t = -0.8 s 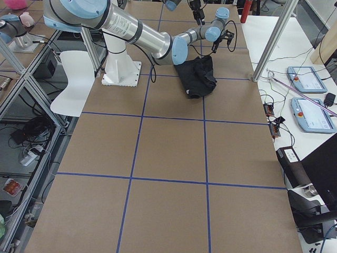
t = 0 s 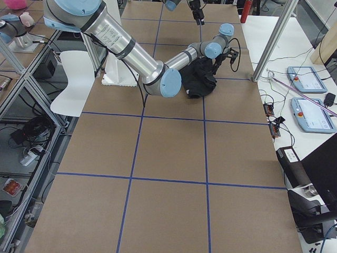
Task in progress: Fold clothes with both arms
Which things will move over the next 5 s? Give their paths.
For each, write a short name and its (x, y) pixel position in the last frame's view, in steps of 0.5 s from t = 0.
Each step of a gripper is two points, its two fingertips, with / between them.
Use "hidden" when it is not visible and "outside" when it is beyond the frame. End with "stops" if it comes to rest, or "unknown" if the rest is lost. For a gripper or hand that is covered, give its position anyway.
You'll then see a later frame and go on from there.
robot's left gripper: (199, 26)/(203, 26) (199, 25)/(202, 26) (194, 20)/(194, 22) (193, 8)/(188, 11) outside/(190, 2) outside stops
robot's right gripper: (219, 66)/(214, 75) (217, 90)/(213, 101) (206, 107)/(203, 119) (196, 130)/(196, 144) (187, 148)/(188, 165) (183, 151)/(186, 168) (181, 150)/(183, 167) (181, 148)/(182, 166) (182, 145)/(184, 163) (182, 143)/(184, 161) (183, 140)/(186, 158)

